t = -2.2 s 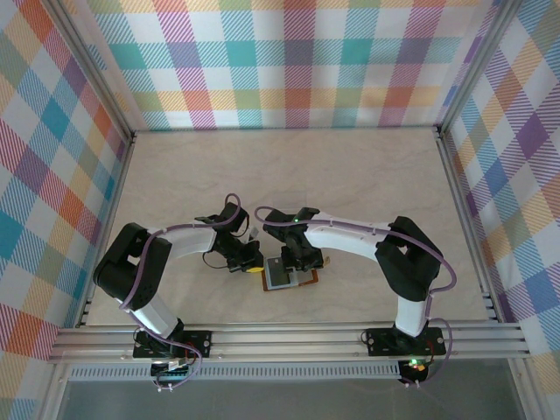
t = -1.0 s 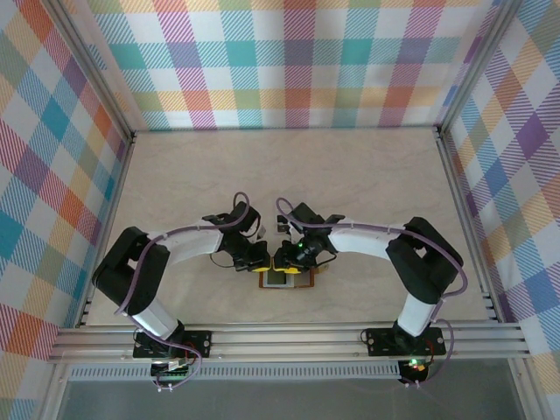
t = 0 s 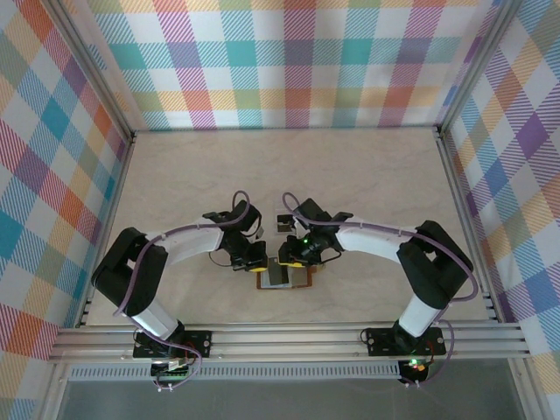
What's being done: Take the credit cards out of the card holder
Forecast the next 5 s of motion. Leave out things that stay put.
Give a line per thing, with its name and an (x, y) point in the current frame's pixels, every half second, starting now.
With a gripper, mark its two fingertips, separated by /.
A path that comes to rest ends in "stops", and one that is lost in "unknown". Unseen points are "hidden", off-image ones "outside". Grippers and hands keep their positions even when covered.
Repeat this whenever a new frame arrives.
black credit card: (278, 271) (278, 271) (278, 272) (280, 272) (289, 266) (298, 247) (296, 222) (291, 209) stops
robot's left gripper: (264, 269)/(265, 268) (266, 273)/(267, 272) (266, 273)/(266, 273) (266, 273)/(266, 273) (267, 273)/(268, 273) (263, 267)/(267, 266) (255, 262)/(257, 261) (253, 274)/(255, 274) stops
robot's right gripper: (281, 261)/(289, 263) (283, 265)/(290, 267) (281, 267)/(285, 268) (283, 268)/(284, 269) (295, 263)/(295, 263) (302, 243)/(302, 243) (299, 215)/(299, 215) (292, 204)/(292, 204) (293, 213)/(293, 212) (291, 217)/(291, 210) (282, 201)/(283, 190)

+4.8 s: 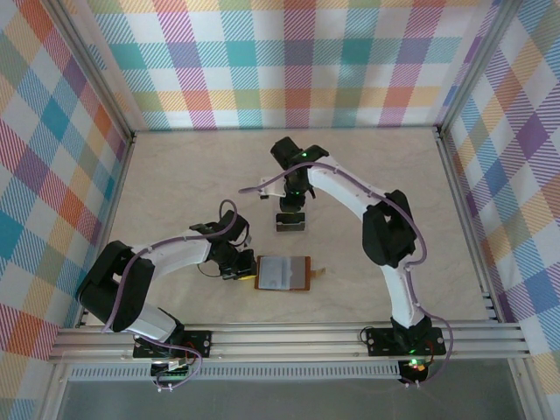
robot's left gripper: (252, 275)/(254, 275) (255, 278)/(257, 277) (259, 271)/(260, 271) (260, 278)/(260, 278) (261, 277)/(261, 277) (261, 276)/(261, 276) (261, 276)/(261, 276) (261, 275)/(261, 275) (259, 270)/(259, 270) (266, 265)/(266, 265) (267, 268)/(267, 268)
robot's right gripper: (287, 208)/(287, 198) (280, 199)/(287, 187) (284, 221)/(289, 221) (278, 254)/(281, 255) (268, 272)/(270, 273) (269, 270)/(280, 271) (278, 269)/(297, 267) (292, 269)/(309, 266) (295, 266)/(314, 264) (282, 267)/(290, 268) (274, 268)/(282, 269)

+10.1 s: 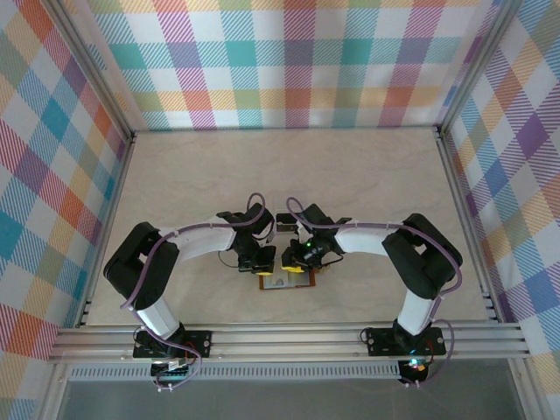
white patterned credit card: (279, 272) (281, 272) (283, 272) (294, 260) (294, 225) (293, 213) (293, 208) stops
robot's left gripper: (269, 273)/(269, 273) (269, 273)/(269, 273) (271, 274)/(271, 274) (269, 271)/(270, 271) (259, 260)/(261, 259) (248, 266)/(250, 265) (244, 267)/(245, 267) (244, 267)/(246, 267) (243, 268)/(245, 267) (251, 265)/(251, 265) (262, 272)/(262, 272)
robot's right gripper: (283, 267)/(288, 269) (282, 267)/(285, 269) (287, 268)/(288, 268) (299, 259)/(299, 259) (303, 229)/(303, 229) (293, 195)/(293, 195) (294, 204)/(294, 203) (291, 205)/(291, 196) (288, 204)/(288, 196) (286, 198)/(291, 189) (290, 207)/(295, 206)

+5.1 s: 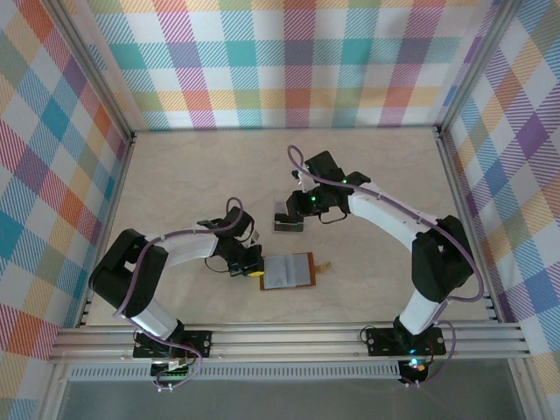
robot's left gripper: (262, 272)/(263, 272) (264, 272)/(264, 272) (264, 272)/(264, 272) (264, 272)/(264, 272) (264, 272)/(264, 272) (263, 272)/(263, 272) (262, 273)/(262, 273) (263, 272)/(263, 272) (261, 271)/(261, 271) (265, 258)/(266, 258) (269, 270)/(269, 270)
robot's right gripper: (288, 211)/(292, 210) (274, 260)/(275, 261) (269, 272)/(270, 272) (270, 271)/(278, 272) (282, 271)/(296, 272) (296, 270)/(311, 270) (300, 272)/(316, 270) (300, 272)/(316, 270) (301, 268)/(316, 266) (289, 256)/(299, 256) (281, 262)/(286, 264)

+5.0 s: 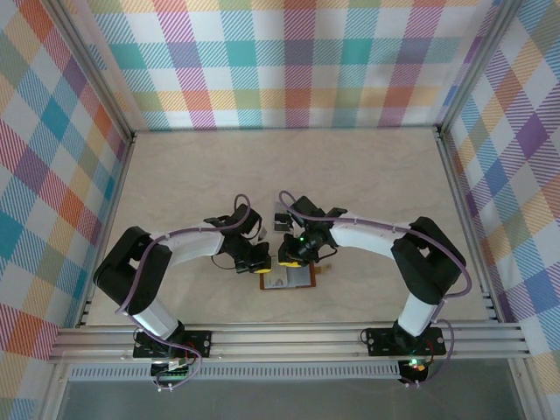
robot's right gripper: (281, 262)/(286, 264) (280, 268)/(285, 270) (282, 268)/(288, 269) (284, 269)/(290, 271) (284, 270)/(290, 272) (280, 271)/(285, 272) (283, 271)/(289, 273) stops

